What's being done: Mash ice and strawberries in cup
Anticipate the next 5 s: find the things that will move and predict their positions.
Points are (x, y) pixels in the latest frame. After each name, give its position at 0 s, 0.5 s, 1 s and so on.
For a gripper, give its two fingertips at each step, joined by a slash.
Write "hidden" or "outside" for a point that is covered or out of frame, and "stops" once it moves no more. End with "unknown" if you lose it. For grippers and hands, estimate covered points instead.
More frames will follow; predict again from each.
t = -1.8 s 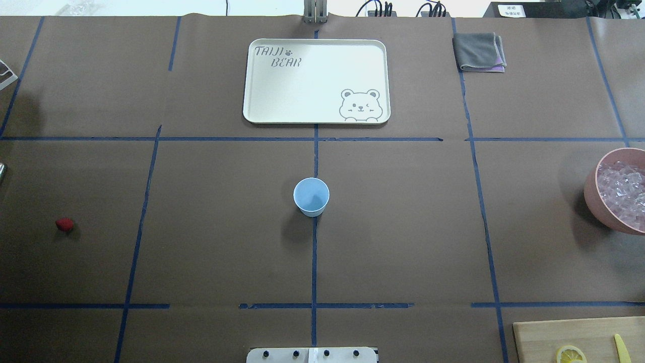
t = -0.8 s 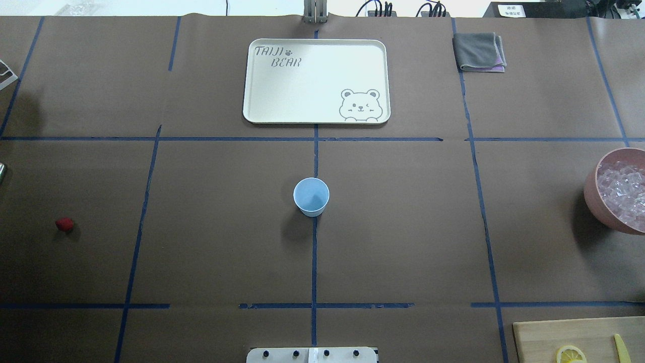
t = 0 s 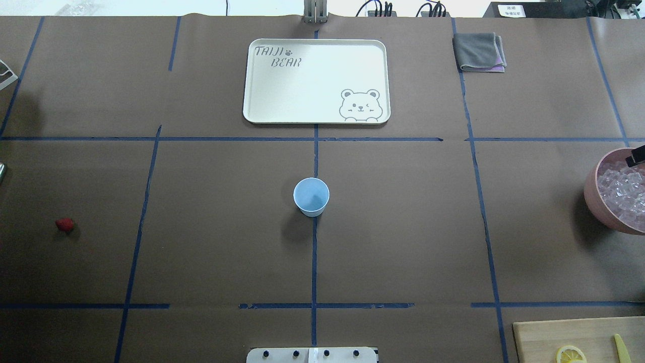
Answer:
clear ice cube: (626, 184) (626, 184) (626, 184) (626, 184) (626, 184) (626, 184) (601, 167) (567, 144) (533, 121) (436, 134) (340, 166)
black robot gripper: (628, 163)/(633, 153) (622, 180)/(627, 170) (620, 183)/(625, 173) (620, 184)/(625, 175) (623, 184)/(625, 176) (626, 183)/(626, 177) (602, 166)/(600, 161) (568, 144)/(564, 138) (534, 121)/(529, 116) (441, 132)/(431, 130) (346, 165)/(334, 164)

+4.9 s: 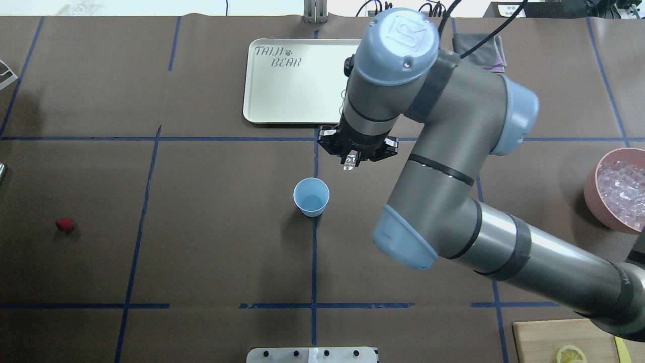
clear ice cube: (350, 162) (320, 177) (311, 193) (312, 197) stops
black robot gripper: (356, 161)/(344, 160) (326, 176)/(314, 175) (317, 191)/(305, 190) (318, 194)/(302, 192) (348, 178)/(310, 173) (421, 168)/(384, 161) (518, 168)/(503, 159) (594, 174)/(593, 165) (630, 191)/(625, 185) (630, 202)/(625, 196) (628, 204)/(623, 199)

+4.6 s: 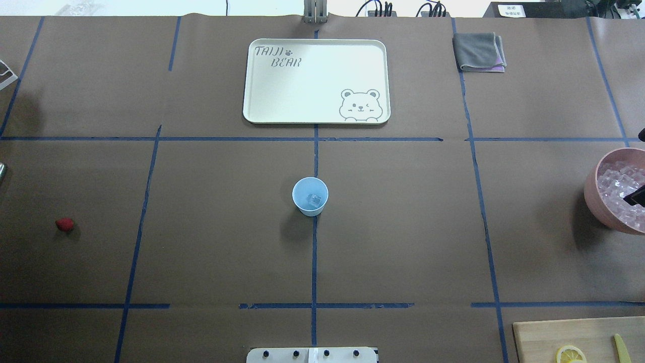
clear ice cube: (625, 197) (625, 197) (625, 197) (625, 197) (625, 197) (607, 176) (574, 147) (477, 153) (373, 163) (323, 178) (315, 192)
black robot gripper: (630, 204)/(625, 198) (628, 204)/(623, 199) (626, 205)/(621, 200) (625, 205)/(620, 200) (627, 199)/(622, 194) (609, 178)/(604, 173) (576, 148)/(572, 142) (481, 154)/(474, 149) (379, 163)/(368, 161) (329, 178)/(317, 177) (321, 191)/(309, 190)

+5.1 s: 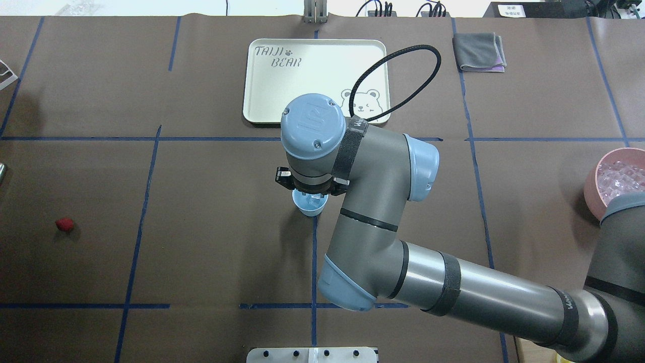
black robot gripper: (319, 195)/(307, 194) (323, 195)/(302, 193) (383, 169)/(354, 170) (478, 127)/(442, 133) (586, 125)/(561, 126) outside outside (629, 200)/(624, 194) (636, 208)/(631, 202) (640, 210)/(635, 205) (643, 206)/(640, 201)

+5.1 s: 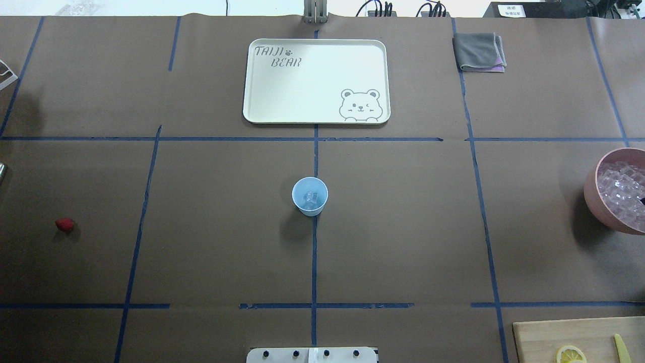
clear ice cube: (642, 202) (642, 179) (613, 159) (526, 153) (371, 178) (305, 197) stops
black robot gripper: (644, 204)/(641, 200) (644, 181)/(642, 176) (615, 161)/(611, 156) (529, 156)/(524, 151) (377, 180)/(367, 177) (311, 197)/(299, 195) (310, 197)/(297, 195) (313, 196)/(293, 193) (321, 193)/(294, 190) (411, 147)/(363, 144) (488, 114)/(439, 117)

